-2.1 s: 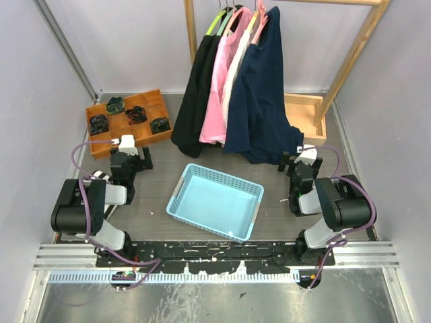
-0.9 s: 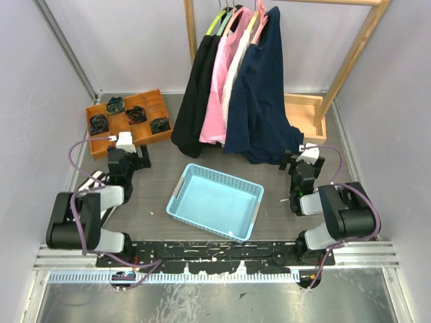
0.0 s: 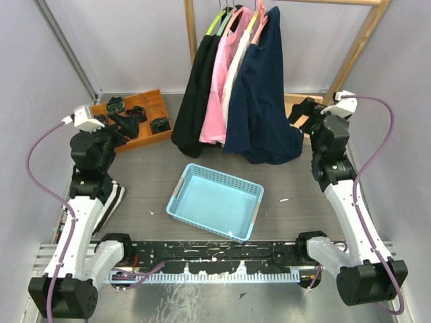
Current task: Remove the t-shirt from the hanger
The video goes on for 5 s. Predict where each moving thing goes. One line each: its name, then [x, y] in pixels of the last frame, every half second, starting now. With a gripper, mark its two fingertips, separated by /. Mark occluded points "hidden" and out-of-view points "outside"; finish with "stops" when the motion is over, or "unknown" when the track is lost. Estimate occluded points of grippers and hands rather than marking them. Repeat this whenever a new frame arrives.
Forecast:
navy t-shirt: [261, 104] [261, 104] [261, 104] [261, 104] [261, 104] [261, 104] [262, 104] [264, 105] [271, 103] stops
pink plastic hanger: [260, 32] [260, 32] [260, 32] [260, 32] [260, 32] [260, 32] [260, 32] [263, 33] [275, 35] [279, 35] [286, 36]
robot's left gripper: [118, 124]/[136, 115] [119, 117]/[138, 108] [120, 114]/[140, 107] [130, 110]/[151, 106] [132, 112]/[152, 108] stops
robot's right gripper: [296, 106]/[320, 115] [286, 77]/[313, 82] [254, 67]/[283, 69] [244, 48]/[272, 52] [243, 46]/[267, 52] [248, 52]/[272, 59] [247, 52]/[271, 59] [245, 56]/[267, 63] [278, 56]/[296, 62] [275, 57]/[288, 60] [284, 55]/[288, 56]

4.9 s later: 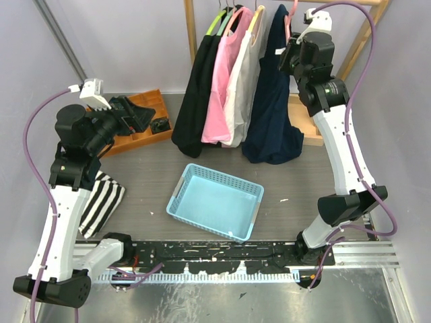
navy t-shirt: [273, 103] [273, 99] [274, 94] [277, 100] [280, 107] [284, 121] [288, 127] [288, 135] [287, 137] stops
pink plastic hanger: [286, 36] [285, 36] [288, 35] [293, 51] [298, 67] [305, 82] [310, 93] [308, 100] [307, 101] [304, 101] [303, 104]
robot's left gripper: [133, 112]/[154, 109] [134, 106]/[155, 105] [143, 98]/[164, 99] [165, 85]/[187, 91] [219, 77]/[241, 87] [260, 81]/[283, 94] [278, 68]/[302, 84] [293, 73]/[298, 76] [303, 97]/[303, 97] [288, 88]/[309, 112] [301, 79]/[320, 105]
robot's right gripper: [283, 55]/[288, 56] [286, 55]/[289, 55] [289, 52]/[293, 53] [298, 64]/[302, 64] [301, 96]/[305, 96] [308, 114]/[311, 114] [312, 127]/[315, 127] [311, 133]/[315, 133] [311, 133]/[314, 133] [308, 131]/[311, 131] [307, 135]/[310, 135]

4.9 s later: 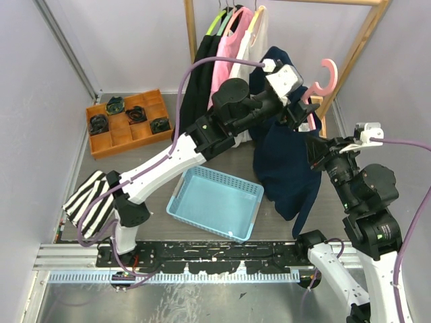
navy t-shirt: [286, 139] [286, 140] [286, 141] [286, 142] [287, 144] [288, 138] [286, 136] [286, 134] [282, 136] [279, 138] [275, 135]
pink plastic hanger: [303, 104] [304, 106] [305, 107] [305, 108] [303, 108] [293, 96] [286, 91] [283, 87] [283, 86] [283, 86] [282, 90]
robot's left gripper: [301, 78]/[319, 104] [307, 88]/[318, 103] [314, 92]/[318, 97] [314, 91]/[319, 98] [313, 94]/[314, 96] [300, 75]/[301, 76] [293, 68]/[295, 69] [290, 64]/[292, 66] [284, 58]/[286, 60] [283, 56]/[285, 57] [284, 63]/[286, 65]
robot's right gripper: [306, 135]/[310, 134] [306, 137]/[310, 137] [307, 138]/[311, 138] [307, 139]/[310, 139] [302, 139]/[317, 137] [303, 144]/[323, 141] [308, 158]/[327, 156] [315, 165]/[315, 165] [311, 175]/[311, 175] [306, 174]/[309, 175] [318, 160]/[332, 161]

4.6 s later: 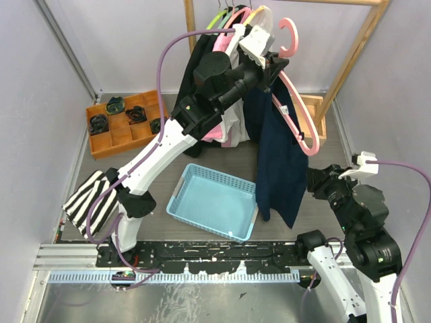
pink plastic hanger: [282, 86] [281, 92] [280, 98] [283, 106] [288, 114] [292, 121] [292, 121] [295, 123] [298, 125] [300, 127] [303, 127]
robot's left gripper: [283, 56]/[285, 58] [283, 69]/[285, 70] [284, 72]/[286, 74] [286, 75]/[288, 77] [297, 90]/[299, 92] [297, 92]/[299, 94] [298, 91]/[300, 93] [296, 90]/[304, 98] [275, 89]/[294, 108] [277, 95]/[293, 112] [288, 103]/[289, 104]
robot's right gripper: [307, 168]/[314, 169] [323, 157]/[338, 158] [352, 151]/[371, 155] [354, 149]/[374, 154] [330, 137]/[349, 136] [302, 132]/[319, 129] [299, 135]/[310, 133] [302, 136]/[303, 135] [307, 138]/[309, 138] [310, 140]/[312, 140] [311, 140]/[312, 140]

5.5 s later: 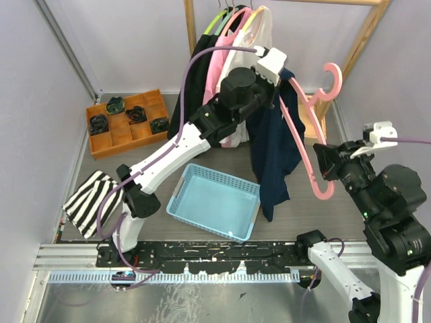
navy t-shirt: [273, 139] [273, 140] [274, 134] [246, 120] [203, 117] [196, 128] [207, 143] [219, 159] [218, 180] [216, 199] [216, 205]
pink plastic hanger: [310, 125] [324, 129] [348, 126] [346, 129] [346, 130] [344, 131] [340, 132] [336, 134] [329, 135] [326, 136] [325, 137]
robot's left gripper: [279, 80]/[279, 80] [265, 72]/[265, 72] [276, 75]/[276, 75] [244, 27]/[244, 27] [183, 10]/[183, 10] [187, 16]/[187, 16] [216, 43]/[216, 43] [234, 84]/[234, 84] [206, 124]/[206, 124] [220, 164]/[220, 164] [217, 187]/[217, 187]
robot's right gripper: [316, 143]/[318, 142] [336, 157]/[337, 156] [352, 152]/[354, 153] [345, 152]/[347, 152] [347, 154]/[348, 154] [347, 155]/[348, 155] [345, 155]/[347, 155] [340, 156]/[342, 156] [331, 156]/[333, 156] [331, 158]/[333, 158] [329, 159]/[330, 159]

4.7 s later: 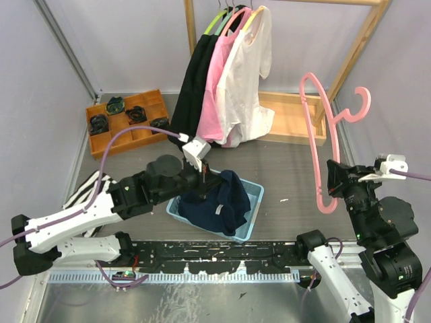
pink plastic hanger: [327, 137] [324, 137] [320, 116] [312, 94] [313, 67] [318, 51] [325, 48] [335, 50] [337, 49] [331, 46] [336, 45]
robot's left gripper: [222, 178]/[222, 178] [216, 193]/[216, 193] [216, 200]/[216, 200] [204, 182]/[218, 189] [184, 166]/[207, 177] [177, 163]/[202, 174] [176, 160]/[201, 171] [177, 160]/[202, 170] [178, 159]/[203, 169] [179, 152]/[205, 162] [175, 150]/[201, 159]
robot's right gripper: [330, 159]/[332, 159] [327, 159]/[329, 159] [318, 139]/[320, 140] [316, 110]/[317, 110] [313, 83]/[315, 83] [319, 63]/[321, 63] [334, 56]/[336, 56] [333, 58]/[337, 59] [343, 47]/[363, 52] [316, 40]/[336, 41] [246, 53]/[264, 54]

